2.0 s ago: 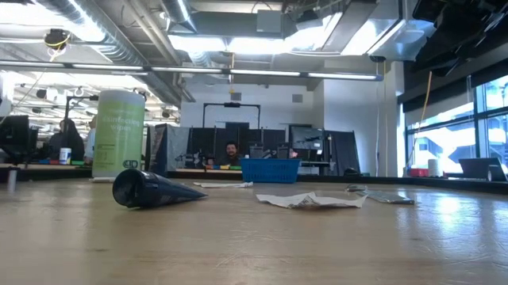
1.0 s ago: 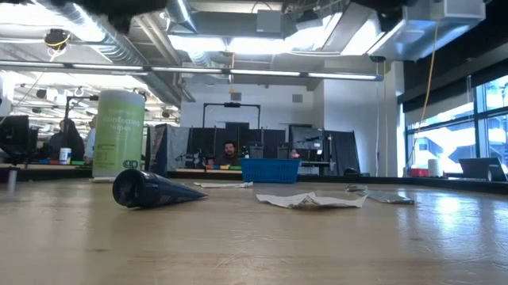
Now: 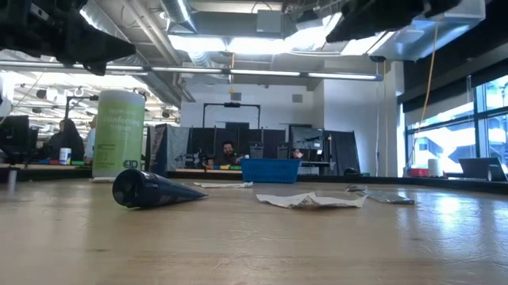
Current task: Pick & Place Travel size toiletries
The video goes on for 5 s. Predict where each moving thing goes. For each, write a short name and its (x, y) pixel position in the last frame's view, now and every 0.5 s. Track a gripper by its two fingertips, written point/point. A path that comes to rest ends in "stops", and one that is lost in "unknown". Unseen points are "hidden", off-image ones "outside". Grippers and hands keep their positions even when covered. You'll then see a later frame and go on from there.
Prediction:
crumpled white paper wrapper: (311, 200) (311, 200) (310, 200) (309, 200) (307, 199) (309, 194) (310, 188) (328, 188) (372, 193) (416, 199) (443, 203)
robot's right gripper: (337, 36)/(327, 40) (377, 97)/(363, 97) (387, 183)/(368, 174) (374, 205)/(359, 194) (366, 199)/(351, 188) (362, 211)/(350, 201) (350, 197)/(349, 197) (354, 161)/(353, 161) (425, 150)/(425, 150) outside outside/(500, 162)

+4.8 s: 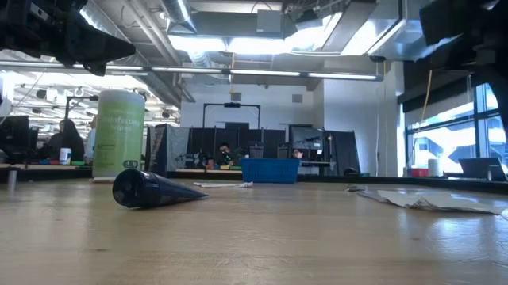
crumpled white paper wrapper: (443, 203) (443, 203) (443, 203) (433, 201) (435, 198) (449, 190) (482, 175) hidden hidden hidden hidden
robot's right gripper: outside outside/(501, 192) outside/(498, 201) (505, 211)/(488, 203) (501, 212)/(499, 212) (506, 196)/(506, 196) outside outside outside outside outside

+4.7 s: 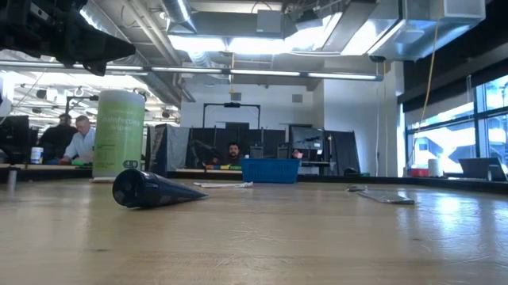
robot's right gripper: outside outside outside outside outside outside outside outside outside outside (382, 101)/(383, 99)

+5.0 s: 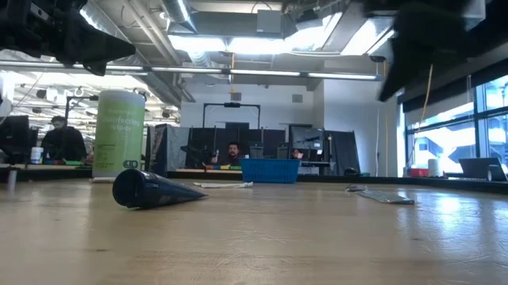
robot's left gripper: (135, 51)/(135, 51) (135, 51)/(135, 50) (135, 51)/(135, 51) (135, 51)/(135, 51) (135, 51)/(135, 51) (135, 51)/(135, 51) (135, 51)/(134, 51) (135, 51)/(134, 51) (135, 51)/(134, 50) (143, 63)/(143, 63) (144, 45)/(144, 45)
robot's right gripper: (382, 101)/(383, 99) (353, 106)/(353, 106) (341, 82)/(341, 82) (370, 79)/(370, 79) (382, 71)/(382, 72) (387, 79)/(386, 80) stops

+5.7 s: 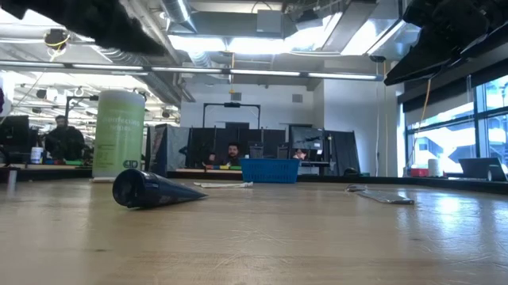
dark navy toiletry tube: (159, 151) (159, 151) (159, 151) (159, 151) (158, 151) (159, 151) (202, 111) (252, 78) (267, 104) (269, 113) (265, 118)
robot's left gripper: (167, 52)/(164, 50) (167, 100)/(160, 100) (162, 128)/(153, 130) (161, 131)/(152, 133) (159, 131)/(152, 132) (157, 131)/(155, 132) (186, 102)/(186, 102) (239, 61)/(239, 61) (262, 90)/(262, 90) (262, 97)/(262, 97) (258, 103)/(258, 103)

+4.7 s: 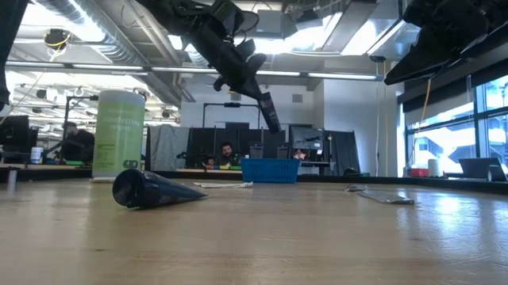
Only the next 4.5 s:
dark navy toiletry tube: (269, 113) (265, 128) (265, 151) (266, 161) stops
robot's left gripper: (261, 98)/(261, 98) (259, 115)/(259, 115) (260, 135)/(260, 135) (263, 144)/(263, 144) (266, 134)/(270, 133) (261, 104)/(263, 101) (225, 105)/(226, 102) (225, 122)/(225, 120) (257, 106)/(257, 104) (291, 95)/(288, 91)
robot's right gripper: (388, 78)/(385, 83) (387, 78)/(385, 82) (387, 79)/(385, 82) (387, 79)/(385, 81) (387, 79)/(386, 81) (387, 79)/(385, 82) (387, 78)/(385, 82) (387, 78)/(385, 82) (386, 78)/(383, 81) (382, 87)/(382, 93)

